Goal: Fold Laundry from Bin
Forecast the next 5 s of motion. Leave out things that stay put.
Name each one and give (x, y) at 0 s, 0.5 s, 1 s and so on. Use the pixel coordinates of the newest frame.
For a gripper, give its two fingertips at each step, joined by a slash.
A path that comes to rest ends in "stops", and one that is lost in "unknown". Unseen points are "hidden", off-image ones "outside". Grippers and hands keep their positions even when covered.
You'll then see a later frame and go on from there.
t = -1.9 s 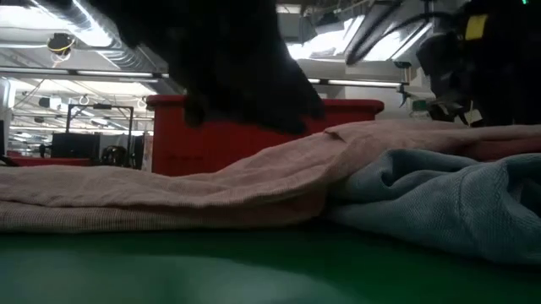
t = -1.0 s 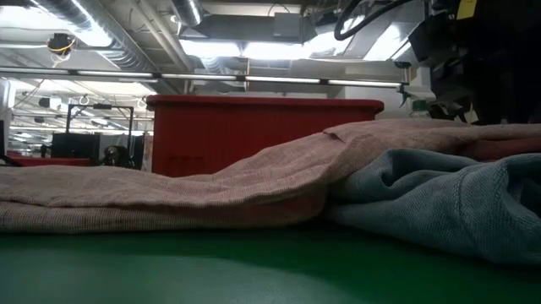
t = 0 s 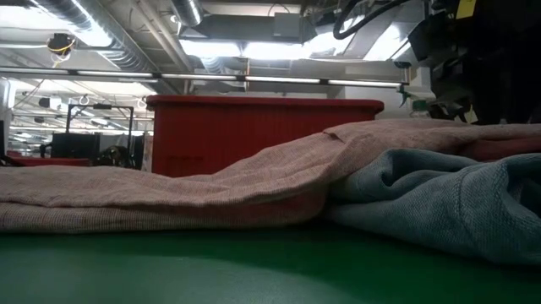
pink striped garment: (254, 177) (254, 177) (250, 177) (250, 177) (251, 177) (252, 177) (251, 178) (250, 178) (233, 154) (292, 134) (324, 135)
robot's left gripper: outside outside outside outside outside outside outside outside (148, 70)/(148, 70) (333, 16)/(333, 16) (400, 23)/(400, 23)
robot's right gripper: (518, 128)/(493, 131) (519, 128)/(493, 131) (518, 128)/(493, 131) (519, 128)/(493, 131) (527, 127)/(500, 131) (530, 127)/(502, 131) (529, 116)/(501, 122) (465, 47)/(447, 63) (449, 26)/(431, 48) outside outside

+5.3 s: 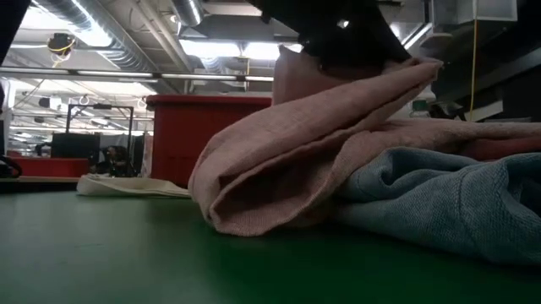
pink striped garment: (330, 142) (339, 140) (342, 139) (342, 139) (340, 152) (340, 155) (340, 154) (341, 155) (344, 156) stops
robot's left gripper: (405, 64)/(409, 60) (419, 28)/(436, 10) outside (286, 13)/outside (277, 196)/(286, 201) (285, 191)/(294, 194) (325, 58)/(339, 41) (307, 90)/(319, 87) (302, 116)/(314, 116) (266, 112)/(277, 107) (166, 136)/(181, 129)
robot's right gripper: outside outside outside outside (341, 98)/(341, 103) (378, 125)/(376, 124) (407, 45)/(399, 59) (454, 98)/(433, 108) outside/(519, 153) (539, 74)/(502, 95) outside/(528, 61)

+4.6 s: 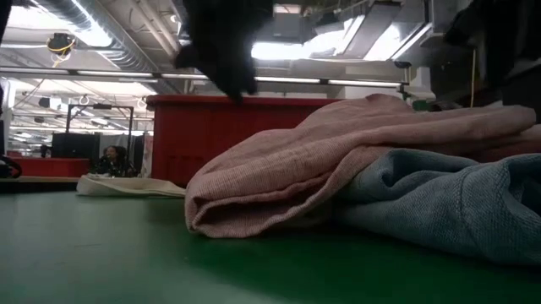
pink striped garment: (347, 154) (347, 154) (347, 154) (347, 154) (348, 151) (348, 144) (355, 96) (343, 89) (330, 81) (325, 78) (326, 78)
robot's left gripper: (246, 105)/(257, 98) (164, 150)/(182, 142) (160, 185)/(180, 177) (182, 203)/(214, 193) (185, 229)/(211, 224) (197, 169)/(198, 169) (203, 39)/(203, 39) outside outside outside outside
robot's right gripper: (536, 54)/(498, 79) outside/(523, 62) outside/(520, 61) outside/(520, 61) outside/(520, 61) outside/(520, 62) outside/(521, 47) outside/(516, 19) outside/(501, 26) (355, 44)/(355, 50) (318, 129)/(319, 130)

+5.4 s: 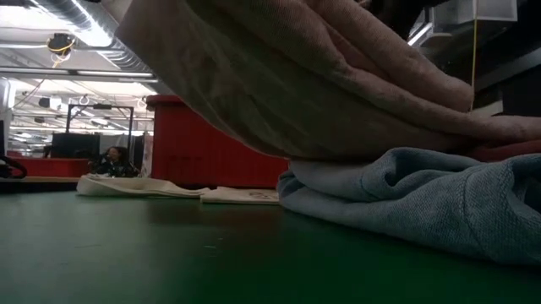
pink striped garment: (327, 79) (346, 84) (364, 89) (397, 95) (432, 103) (443, 109) (440, 114) stops
robot's left gripper: outside outside outside (396, 14)/(396, 14) outside (464, 68)/(465, 67) (462, 68)/(466, 64) (452, 46)/(468, 32) (390, 63)/(402, 54) (317, 110)/(327, 110) (289, 165)/(298, 169)
robot's right gripper: (319, 138)/(319, 137) (342, 26)/(341, 38) outside outside outside outside (534, 46)/(507, 65) outside/(531, 97) (455, 61)/(448, 67) (420, 115)/(420, 113) (438, 162)/(440, 158)

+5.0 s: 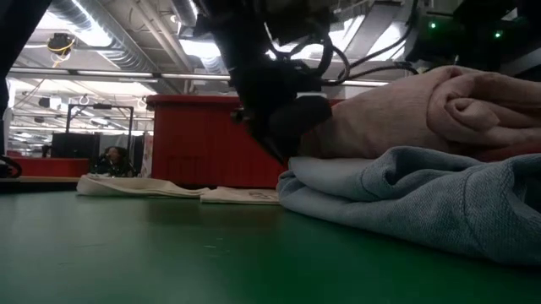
pink striped garment: (438, 114) (436, 115) (436, 121) (436, 127) (436, 137) (436, 131) stops
robot's left gripper: (289, 165)/(298, 169) (286, 130)/(293, 132) (418, 6)/outside (449, 109)/(479, 103) (439, 163)/(467, 165) (474, 94)/(511, 83) (410, 27)/(440, 5) (295, 54)/(308, 47) (230, 80)/(234, 81) (303, 80)/(318, 72) (357, 157)/(384, 148)
robot's right gripper: (438, 162)/(440, 158) (442, 123)/(444, 122) (496, 33)/(485, 53) outside outside outside outside (534, 73)/(530, 87) (516, 117)/(520, 128) (508, 146)/(517, 159) (526, 153)/(536, 168)

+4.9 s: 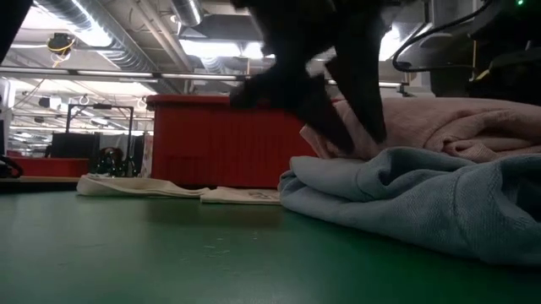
pink striped garment: (436, 130) (438, 128) (438, 129) (437, 129) (438, 130) (439, 123) (443, 93) (441, 75) (440, 89) (442, 102) (443, 115)
cream tote bag: (199, 191) (199, 191) (199, 191) (200, 191) (206, 191) stops
robot's left gripper: (353, 143)/(380, 134) (378, 145)/(407, 131) (370, 117)/(397, 101) (353, 135)/(375, 126) (350, 145)/(371, 137) (363, 145)/(365, 144) (360, 93)/(361, 93) (363, 44)/(363, 43) (360, 89)/(364, 86) (352, 119)/(371, 107) (319, 80)/(333, 63)
robot's right gripper: (525, 153)/(535, 168) (536, 151)/outside (537, 152)/outside (537, 152)/outside outside (534, 134)/(534, 135) (514, 86)/(514, 88) outside outside outside outside

